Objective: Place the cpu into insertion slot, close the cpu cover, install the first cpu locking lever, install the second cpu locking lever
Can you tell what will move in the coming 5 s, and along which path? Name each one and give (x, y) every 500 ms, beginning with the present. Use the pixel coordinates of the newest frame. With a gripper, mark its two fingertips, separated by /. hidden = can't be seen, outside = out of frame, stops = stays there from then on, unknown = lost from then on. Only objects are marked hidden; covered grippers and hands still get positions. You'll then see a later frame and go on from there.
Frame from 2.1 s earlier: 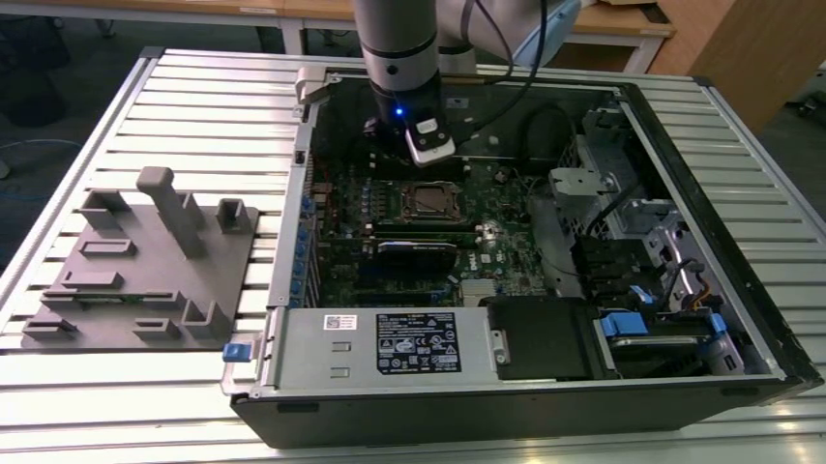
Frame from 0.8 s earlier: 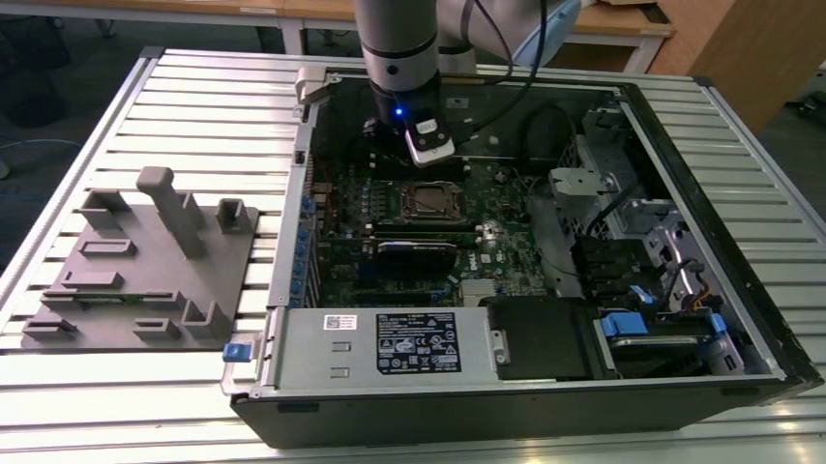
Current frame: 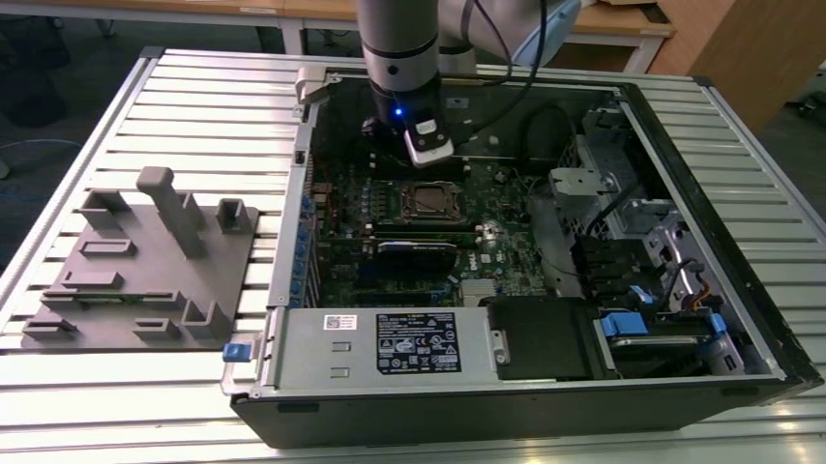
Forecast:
gripper: (416, 180)/(415, 180) (410, 181)/(410, 181) (408, 182)/(408, 182) (410, 182)/(410, 182) (418, 182)/(418, 182) (425, 182)/(425, 182) (428, 185)/(428, 185) (431, 187)/(431, 187) (437, 188)/(437, 188) stops

